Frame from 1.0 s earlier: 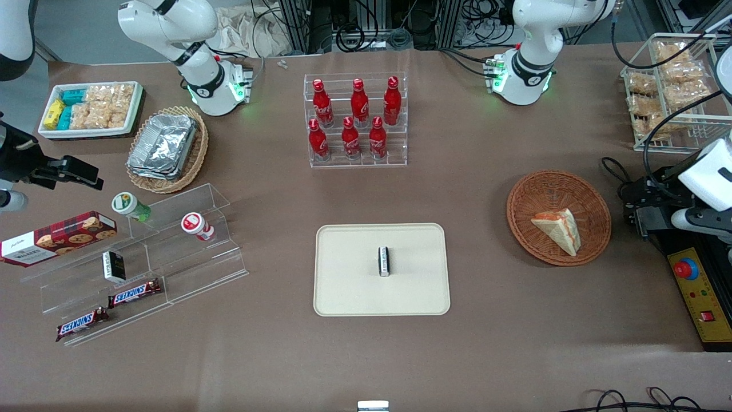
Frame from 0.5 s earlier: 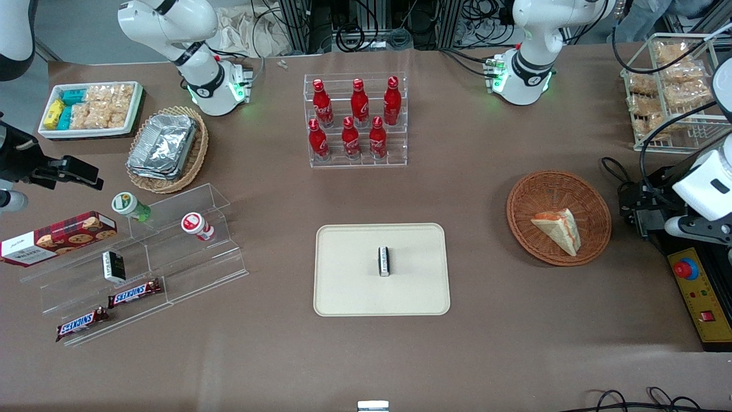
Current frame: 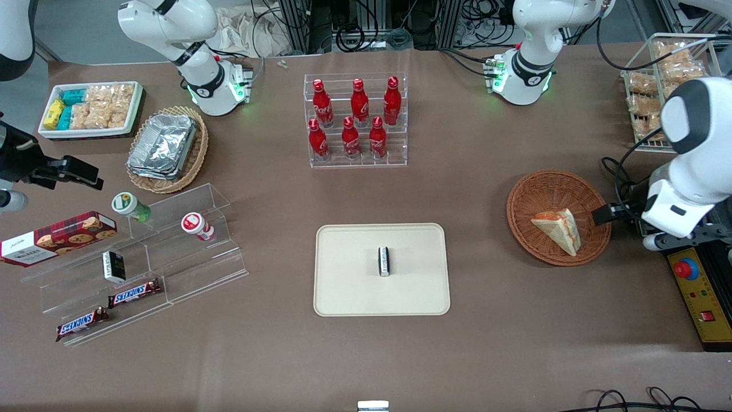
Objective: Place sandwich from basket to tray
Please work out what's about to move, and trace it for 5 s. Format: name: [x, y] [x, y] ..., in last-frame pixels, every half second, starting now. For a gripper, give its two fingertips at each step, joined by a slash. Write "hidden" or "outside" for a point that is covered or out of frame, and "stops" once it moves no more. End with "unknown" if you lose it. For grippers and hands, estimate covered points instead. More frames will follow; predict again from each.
triangular sandwich: [559, 230] [559, 230] [559, 230] [559, 230] [559, 230] [564, 232] [586, 235] [543, 229] [489, 240] [449, 263] [431, 272]
gripper: [597, 222]/[635, 215] [573, 235]/[593, 213] [567, 233]/[583, 210] [562, 236]/[577, 212] [555, 238]/[569, 215] [560, 236]/[565, 227] [584, 232]/[589, 227] [558, 221]/[566, 218] [451, 235]/[458, 236] [430, 253]/[436, 253] [423, 266]/[439, 265]

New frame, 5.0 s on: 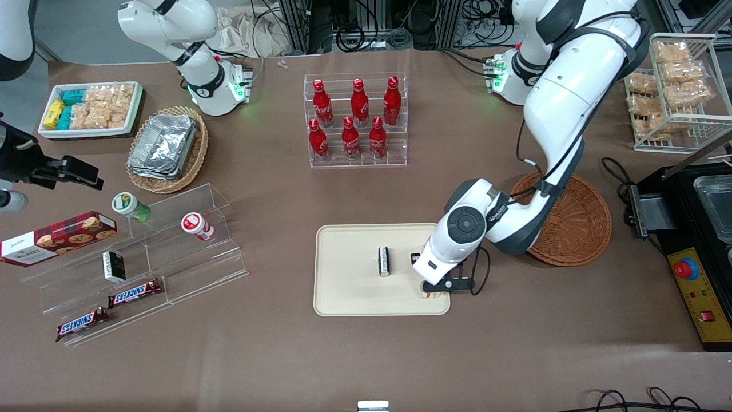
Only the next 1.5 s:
gripper: [423, 266]/[439, 265] [427, 270]/[460, 266] [491, 262]/[532, 257] [558, 247]/[600, 249]

